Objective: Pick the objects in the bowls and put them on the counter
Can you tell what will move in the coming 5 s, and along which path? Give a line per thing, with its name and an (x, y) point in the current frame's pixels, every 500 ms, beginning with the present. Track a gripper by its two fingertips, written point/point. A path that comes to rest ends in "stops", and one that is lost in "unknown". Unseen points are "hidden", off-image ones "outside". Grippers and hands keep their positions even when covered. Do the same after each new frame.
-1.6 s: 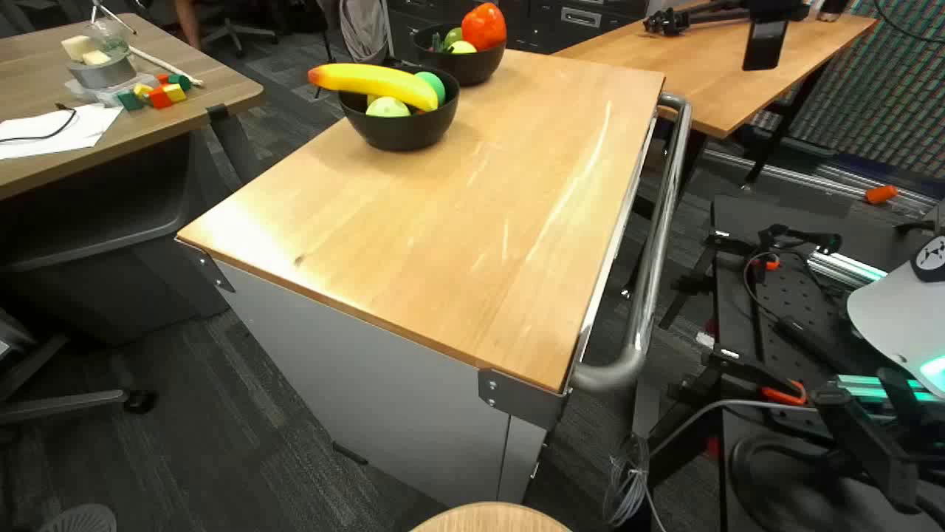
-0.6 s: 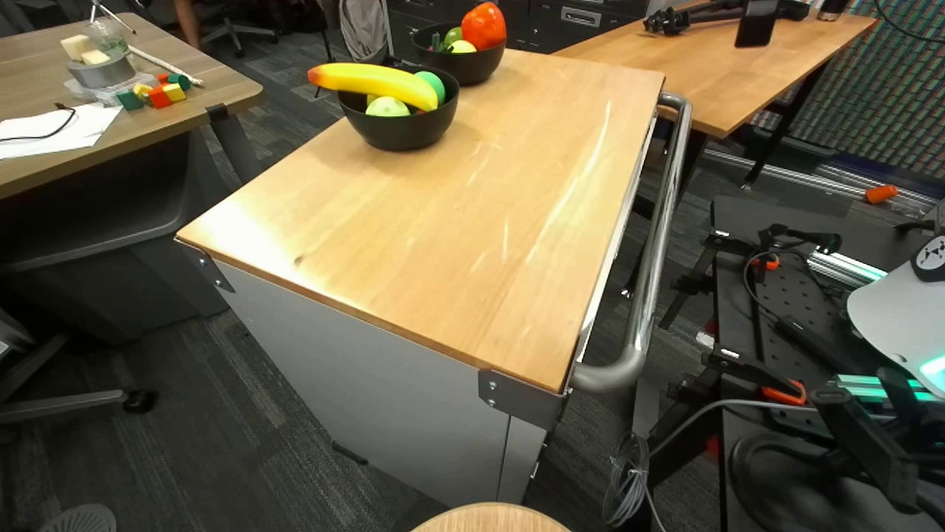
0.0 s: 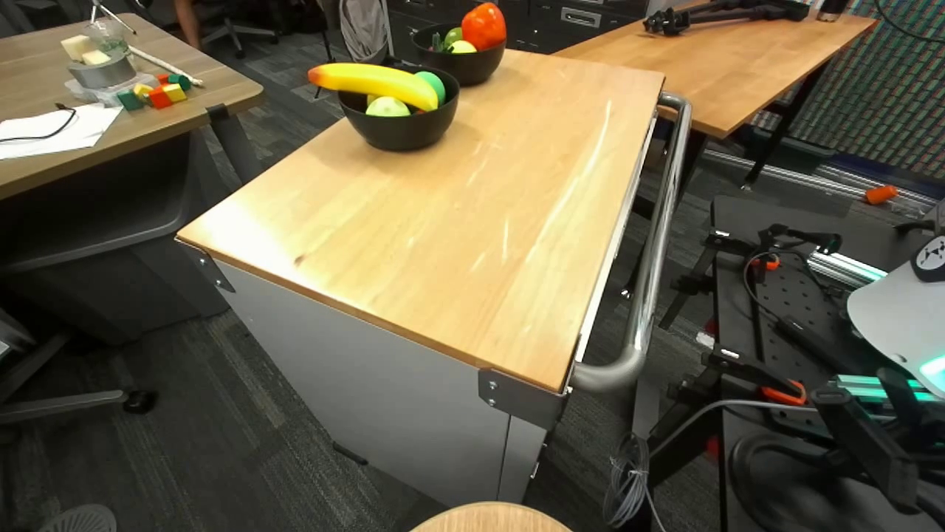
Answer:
gripper: outside outside outside outside outside (434, 18)/(421, 50) (426, 24)/(413, 57) (415, 66)/(404, 101) (400, 75)/(391, 97) stops

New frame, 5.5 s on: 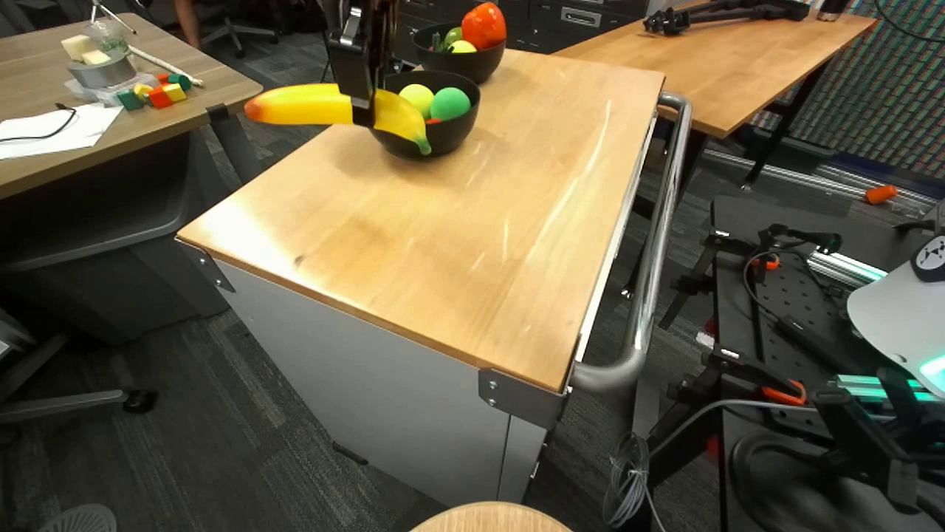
yellow banana: (340, 109) (349, 205) stops
green ball: (450, 106) hidden (450, 106) (450, 106) (450, 106) (450, 106) (448, 109) (431, 117) (400, 127) (368, 137) (392, 148)
yellow lemon: (416, 102) (416, 102) (416, 102) (416, 102) (416, 102) (416, 102) (415, 102) (418, 104) (426, 109) (435, 114) hidden
red strawberry: (433, 127) hidden (433, 127) (433, 127) (433, 127) (433, 127) hidden (420, 129) (414, 129) stops
gripper: (373, 106)/(365, 125) (383, 202)/(374, 224) (365, 148)/(340, 191) (412, 34)/(382, 70) (454, 56)/(429, 89) (458, 80)/(436, 114) (461, 96)/(441, 130) (455, 104)/(443, 123) (401, 60)/(390, 79) (373, 113)/(367, 136) (400, 126)/(397, 149)

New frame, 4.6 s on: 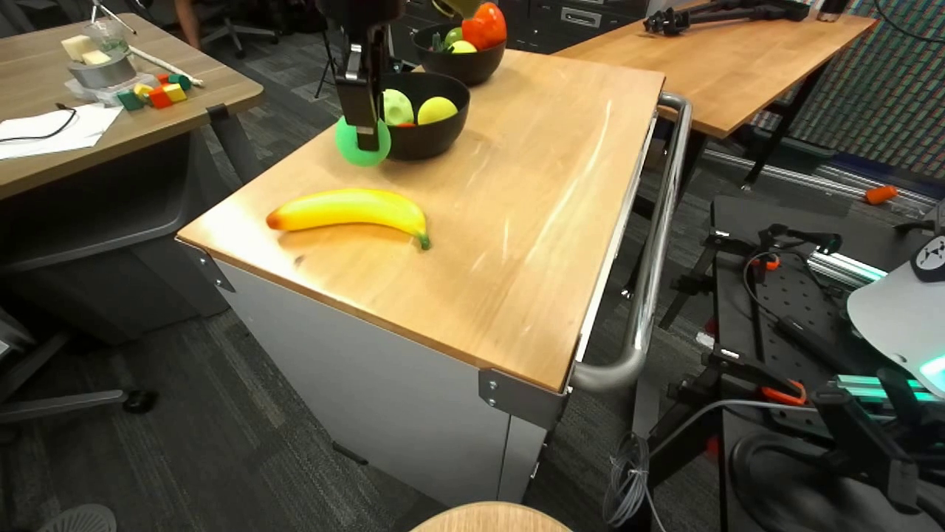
green ball: (362, 139) (400, 151) (438, 162) (439, 174) (428, 163) stops
pale green dimpled fruit: (391, 111) (392, 111) (393, 111) (393, 111) (393, 111) (393, 111) (393, 111) (393, 111) (393, 111) (395, 112) (402, 82)
gripper: (375, 125)/(370, 148) (405, 118)/(402, 141) (455, 144)/(447, 167) (445, 108)/(422, 150) (435, 1)/(410, 45) (443, 37)/(419, 73) (441, 70)/(416, 103) (428, 80)/(403, 111) (419, 99)/(388, 128) (415, 123)/(397, 141) (414, 107)/(402, 118)

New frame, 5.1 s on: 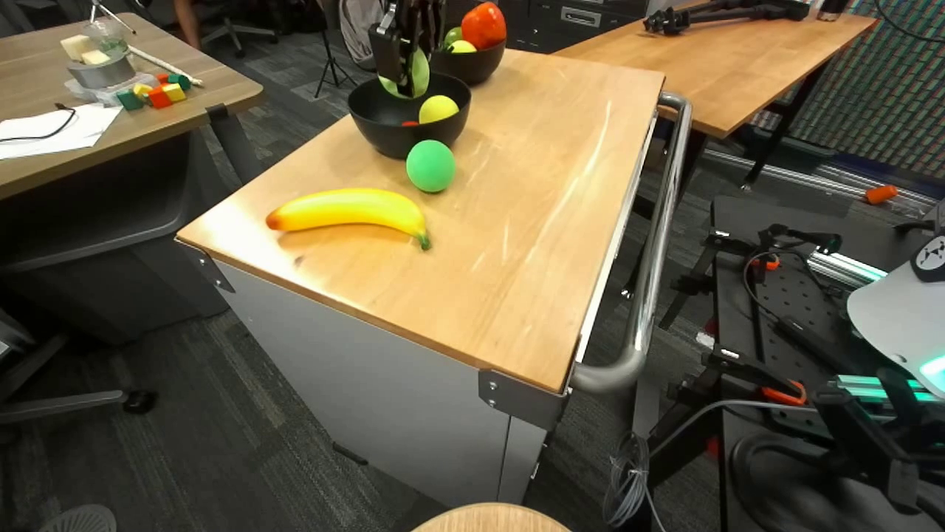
pale green dimpled fruit: (405, 72) (471, 87) (496, 149) (510, 223) (453, 258) (445, 283) (488, 279) (481, 276) (459, 278) (476, 278) (470, 278)
red strawberry: (411, 129) (411, 129) (411, 129) (411, 129) (411, 129) (411, 129) (411, 129) (412, 129) (421, 129) (437, 127) (436, 125)
black bowl: (411, 115) (411, 115) (411, 115) (411, 115) (411, 115) (411, 115) (411, 115) (411, 116) (420, 115) (438, 112) (437, 110)
gripper: (415, 91)/(406, 100) (478, 94)/(475, 101) (556, 224)/(555, 234) (543, 235)/(541, 269) (505, 101)/(488, 150) (450, 27)/(413, 52) (420, 79)/(374, 99) (420, 106)/(368, 124) (439, 108)/(389, 132) (452, 87)/(408, 122) (453, 91)/(413, 129)

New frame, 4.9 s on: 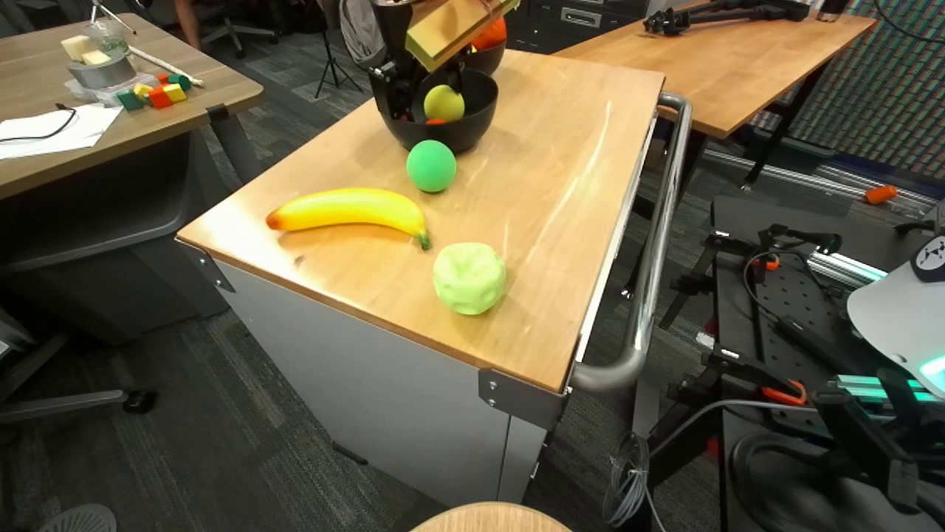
yellow lemon: (444, 105) (443, 98) (443, 99) (443, 101) (443, 102) (440, 101) (438, 88) (444, 37) (497, 88) (527, 187) (524, 213)
gripper: (454, 92)/(414, 129) (454, 86)/(417, 125) (446, 81)/(408, 120) (440, 64)/(398, 98) (452, 77)/(410, 107) (459, 106)/(421, 134) (449, 108)/(426, 123) (451, 53)/(427, 67) (501, 100)/(476, 114) (532, 215)/(512, 233) (532, 190)/(499, 224)

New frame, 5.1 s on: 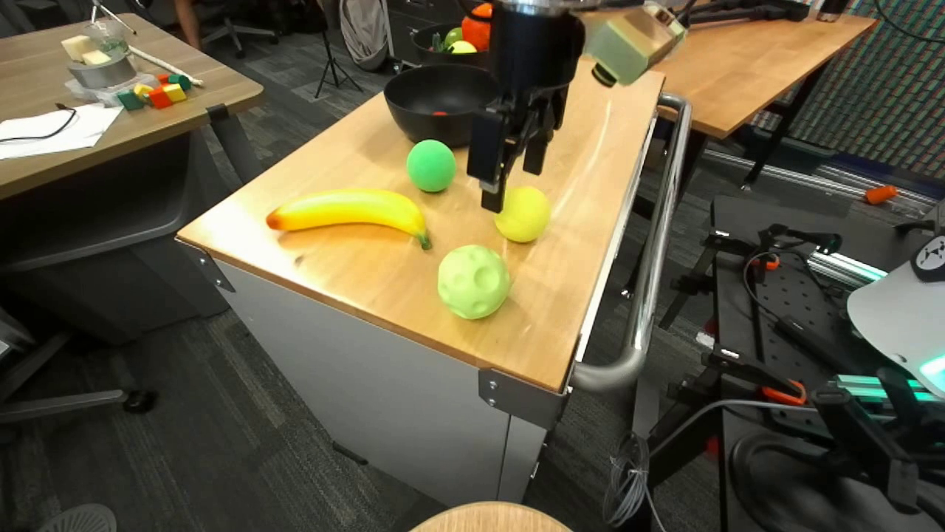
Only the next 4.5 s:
yellow lemon: (523, 214) (529, 212) (539, 202) stops
red strawberry: (440, 120) (440, 120) (440, 120) (440, 120) (440, 120) (442, 120) (445, 115) (453, 115) (457, 108) (457, 30)
gripper: (530, 177)/(495, 212) (491, 52)/(451, 73) (456, 28)/(408, 38) (461, 47)/(414, 58) (480, 70)/(434, 80) (483, 108)/(435, 115) (473, 115)/(425, 123) (466, 131)/(434, 138) (462, 122)/(441, 127) (451, 39)/(428, 44)

